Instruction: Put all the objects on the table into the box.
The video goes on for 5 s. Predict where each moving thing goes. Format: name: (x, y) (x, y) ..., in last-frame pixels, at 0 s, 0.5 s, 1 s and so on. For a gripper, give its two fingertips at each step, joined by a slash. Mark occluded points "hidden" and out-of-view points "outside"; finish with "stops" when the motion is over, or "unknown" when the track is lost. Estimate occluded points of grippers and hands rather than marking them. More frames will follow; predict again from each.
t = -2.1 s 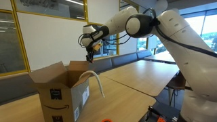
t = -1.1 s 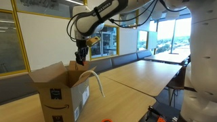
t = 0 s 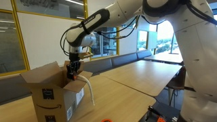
cardboard box: (56, 96) (49, 97) (42, 98) (40, 99) (39, 98) (37, 98) (35, 98) (36, 98) (45, 95) (49, 94) (57, 92)
white rope: (84, 84) (78, 84) (73, 86) (71, 85) (70, 85) (66, 87) (61, 88) (61, 87) (72, 82) (74, 80) (77, 80)
small orange and black tool: (74, 77) (67, 78) (61, 79) (56, 78) (54, 78) (50, 79) (45, 80) hidden hidden hidden hidden
gripper: (75, 75)/(73, 77) (69, 76)/(66, 77) (63, 77)/(59, 79) (58, 77)/(54, 79) (57, 78)/(53, 81) (53, 78)/(49, 80) (47, 79)/(42, 81) (49, 82)/(43, 85) (63, 86)/(54, 92) (74, 81)/(66, 87) (82, 76)/(74, 81)

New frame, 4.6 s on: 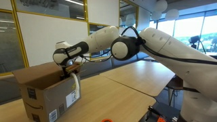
cardboard box: (50, 94) (58, 91) (68, 89) (72, 88) stops
white rope: (74, 80) (78, 80) (86, 79) (90, 79) (91, 79) stops
gripper: (76, 80)/(68, 85) (84, 75)/(76, 80) (93, 73)/(86, 77) (98, 67)/(90, 71) (99, 55)/(89, 58) (109, 58)/(97, 61) (116, 73)/(104, 77) (120, 92)/(108, 95) (118, 101)/(105, 102) (116, 114)/(102, 114) outside

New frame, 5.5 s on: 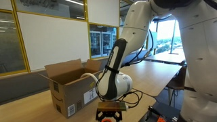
orange and black tape measure: (107, 121) (107, 121) (107, 121) (107, 121) (106, 119) (100, 110) (92, 96) (82, 84) (74, 73) (74, 66) (75, 67)
gripper: outside outside outside outside outside (106, 113)/(93, 115) (98, 98)/(86, 100) (88, 85)/(75, 88) (81, 75)/(67, 77) (79, 67)/(65, 69) (82, 66)/(71, 67)

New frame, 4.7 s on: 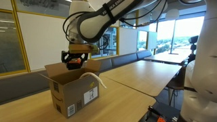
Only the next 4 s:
orange and black tape measure: (74, 64) (75, 69) (76, 74) hidden hidden hidden hidden hidden hidden
gripper: (80, 66)/(68, 67) (82, 67)/(71, 69) (80, 76)/(71, 77) (81, 80)/(71, 81) (80, 76)/(70, 77) (84, 63)/(74, 64) (100, 54)/(90, 55) (122, 58)/(112, 60) (137, 59)/(129, 62)

